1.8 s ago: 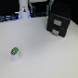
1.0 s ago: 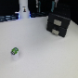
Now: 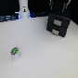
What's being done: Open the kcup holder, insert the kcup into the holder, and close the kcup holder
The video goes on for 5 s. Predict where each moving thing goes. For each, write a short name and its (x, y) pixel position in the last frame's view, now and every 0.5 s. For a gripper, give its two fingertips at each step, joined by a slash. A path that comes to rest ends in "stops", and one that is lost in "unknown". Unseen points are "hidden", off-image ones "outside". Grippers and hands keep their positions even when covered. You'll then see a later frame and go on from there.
black k-cup drawer with silver handle: (58, 21) (58, 21) (58, 21) (58, 21) (58, 21) (58, 21) (58, 21) (58, 22) (58, 23) (58, 25) (57, 27)
robot gripper with teal fingertips: (51, 9)/(63, 12) (53, 13)/(63, 16) (53, 17)/(63, 21) (53, 21)/(62, 25) (53, 23)/(61, 26) (54, 23)/(61, 25) (54, 23)/(61, 26) (54, 23)/(61, 26) (53, 26)/(61, 29) (52, 29)/(60, 32) (51, 32)/(59, 35)

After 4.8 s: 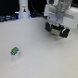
black k-cup drawer with silver handle: (57, 26) (57, 28) (57, 29) stops
robot gripper with teal fingertips: (51, 31)/(60, 34) (50, 34)/(59, 37) (49, 36)/(59, 41) (47, 38)/(60, 45) (45, 36)/(57, 46) (41, 35)/(50, 48) (37, 36)/(42, 51) (32, 36)/(35, 52) (27, 38)/(29, 54) (22, 41)/(22, 57) (17, 43)/(15, 59)

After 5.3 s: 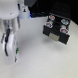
white k-cup with green lid: (15, 54) (15, 53) (18, 48) (26, 35) (37, 22) (47, 15) (54, 14) (57, 14) (58, 17) (58, 21) (57, 24)
robot gripper with teal fingertips: (16, 47)/(15, 62) (16, 49)/(15, 58) (18, 44)/(18, 52) (26, 30)/(28, 38) (35, 17)/(40, 23) (45, 11)/(50, 15) (51, 10)/(57, 13) (54, 11)/(61, 13) (55, 14)/(61, 16) (55, 19)/(61, 20) (55, 21)/(61, 23)

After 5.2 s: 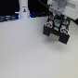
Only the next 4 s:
black k-cup drawer with silver handle: (57, 29) (57, 29) (57, 29) (57, 29) (57, 29) (57, 29) (57, 27) (58, 26) (58, 24)
robot gripper with teal fingertips: (54, 22)/(61, 24) (54, 20)/(65, 23) (52, 21)/(64, 25) (50, 25)/(64, 29) (49, 33)/(64, 40) (50, 37)/(63, 42) (51, 34)/(64, 39) (53, 31)/(65, 34) (55, 27)/(66, 29)

